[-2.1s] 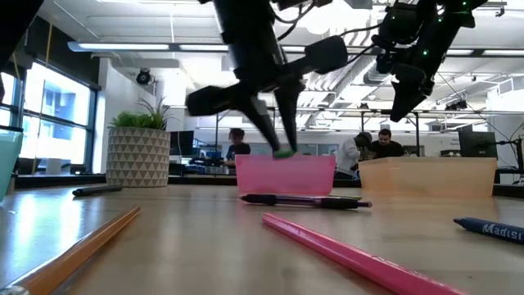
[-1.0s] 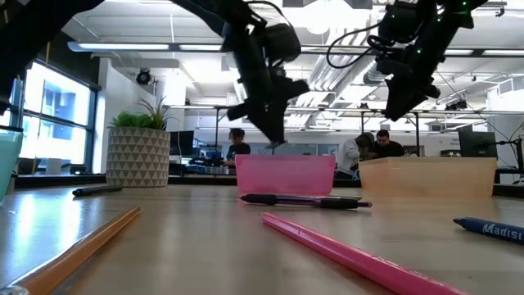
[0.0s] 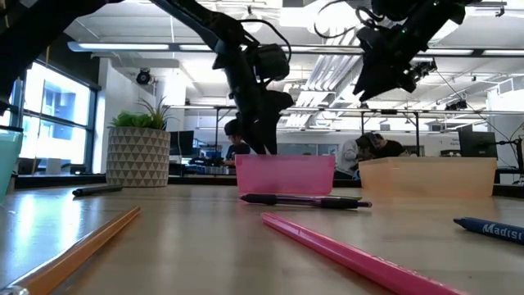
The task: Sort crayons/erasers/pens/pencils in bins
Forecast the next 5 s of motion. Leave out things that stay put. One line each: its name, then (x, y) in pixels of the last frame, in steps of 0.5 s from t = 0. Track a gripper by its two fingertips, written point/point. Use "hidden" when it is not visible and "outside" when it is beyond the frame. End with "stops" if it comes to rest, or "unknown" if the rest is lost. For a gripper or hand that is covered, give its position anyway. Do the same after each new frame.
black pen: (97, 190) (97, 190) (97, 190) (97, 190) (97, 190) (97, 190) (97, 190) (97, 190) (94, 191) (90, 190) (97, 164)
robot's left gripper: (263, 156)/(272, 153) (260, 133)/(268, 125) (233, 115)/(238, 109) (201, 118)/(207, 112) (149, 126)/(160, 121) (98, 154)/(112, 152) (96, 165)/(111, 166) (101, 176)/(116, 178) (93, 190)/(107, 193) (104, 193)/(106, 193) (117, 175)/(118, 175)
robot's right gripper: (353, 94)/(359, 99) (339, 74)/(344, 81) (333, 52)/(338, 58) (334, 69)/(339, 75) (331, 85)/(335, 91) stops

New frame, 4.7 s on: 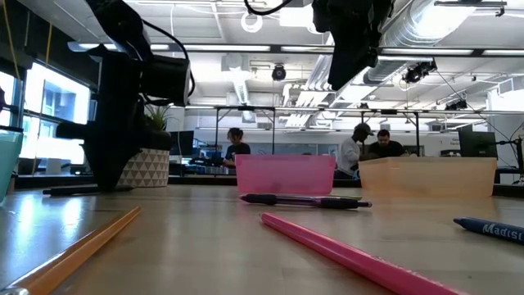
black pen: (88, 190) (104, 146) (36, 94) (4, 90) hidden hidden hidden hidden hidden hidden hidden
robot's left gripper: (106, 192)/(107, 192) (122, 150)/(124, 149) (39, 87)/(41, 85) outside outside outside outside outside outside outside (17, 38)/(16, 23)
robot's right gripper: (331, 84)/(334, 89) (331, 84)/(334, 89) (331, 84)/(334, 89) (330, 84)/(334, 89) (328, 83)/(334, 89) (327, 113)/(335, 118) (331, 138)/(342, 142) (334, 170)/(348, 172) (333, 194)/(347, 194) (333, 204)/(348, 203) (343, 202)/(349, 202)

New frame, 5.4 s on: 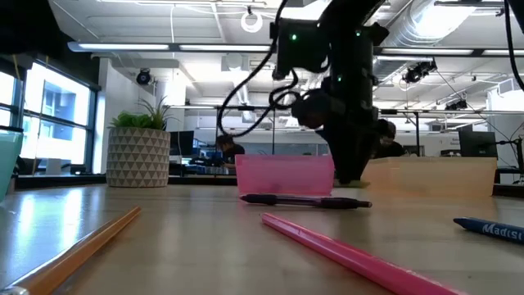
yellow-green crayon: (350, 184) (314, 123) (301, 122) hidden hidden hidden hidden hidden hidden hidden hidden
robot's left gripper: (61, 56)/(61, 46) (86, 66)/(87, 58) (128, 51)/(131, 42) (160, 38)/(164, 27) (166, 38)/(171, 25) (143, 69)/(156, 59) (137, 100)/(156, 93) (116, 146)/(142, 140) (117, 194)/(144, 190) (113, 225)/(141, 222) (97, 243)/(115, 242)
robot's right gripper: (344, 184)/(349, 184) (307, 121)/(312, 125) (295, 118)/(298, 119) (297, 152)/(299, 152) (303, 163)/(305, 163) (304, 164)/(307, 163) (311, 161)/(315, 160) (299, 138)/(304, 138) (296, 132)/(302, 132) (297, 132)/(302, 132) (302, 124)/(306, 124)

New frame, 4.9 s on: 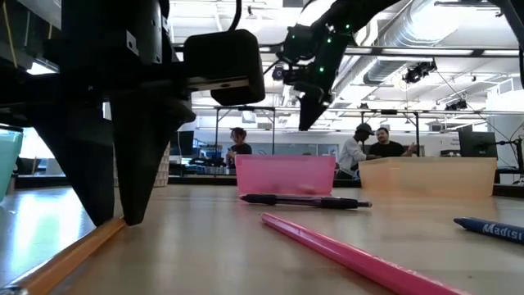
orange pencil with pink eraser cap: (70, 258) (64, 236) (74, 233) (102, 175) (208, 89) (272, 55) (326, 24) (347, 4) hidden (363, 5) (374, 13)
robot's left gripper: (93, 243)/(118, 242) (117, 240)/(120, 240) (144, 220)/(145, 220) (194, 166)/(195, 166) (251, 98)/(251, 98) (305, 45)/(305, 45) (337, 14)/(337, 13) outside outside outside outside
robot's right gripper: (301, 129)/(305, 129) (309, 105)/(312, 105) (321, 87)/(322, 91) (332, 55)/(331, 62) (361, 31)/(355, 42) outside/(366, 16) outside/(377, 1) outside outside outside outside

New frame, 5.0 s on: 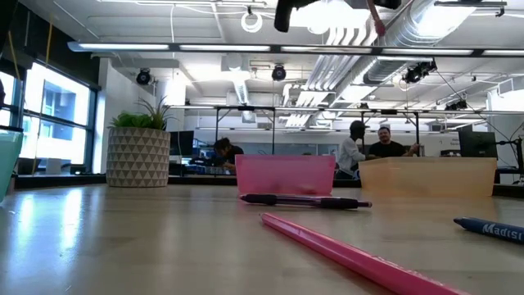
orange pencil with pink eraser cap: (374, 13) (429, 39) (483, 34) (516, 7) hidden hidden hidden hidden hidden hidden hidden
purple and black pen: (305, 202) (305, 202) (305, 202) (305, 202) (305, 202) (305, 202) (305, 202) (305, 202) (305, 202) (302, 201) (282, 192)
robot's left gripper: outside (298, 41)/(304, 35) (263, 61)/(266, 57) (262, 59)/(264, 52) (263, 61)/(264, 53) (265, 90)/(266, 81) (270, 133)/(271, 124) (279, 175)/(279, 175) (269, 201)/(267, 206) (266, 207)/(265, 208) (252, 196)/(252, 197)
robot's right gripper: outside (400, 36)/(400, 36) (499, 53)/(499, 54) outside outside outside outside outside outside outside outside

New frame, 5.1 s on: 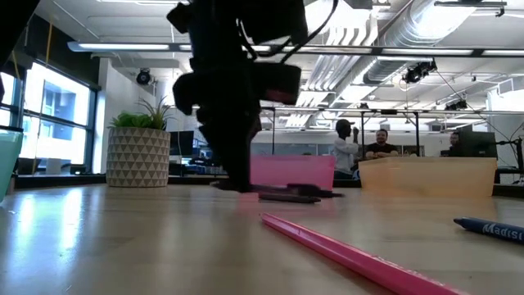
purple and black pen: (277, 189) (260, 187) (210, 125) (119, 66) (30, 79) (5, 88) hidden hidden hidden hidden hidden
robot's left gripper: (245, 190)/(244, 190) (225, 185)/(225, 185) (183, 129)/(182, 128) (86, 68)/(86, 67) outside outside outside outside outside outside (36, 6)/outside
robot's right gripper: outside outside/(506, 13) outside/(482, 16) (404, 4)/(405, 24) (328, 14)/(332, 31) (280, 32)/(285, 47) (280, 114)/(287, 121) (285, 168)/(294, 170) (289, 193)/(298, 192) (298, 202)/(306, 202) (308, 203)/(309, 203)

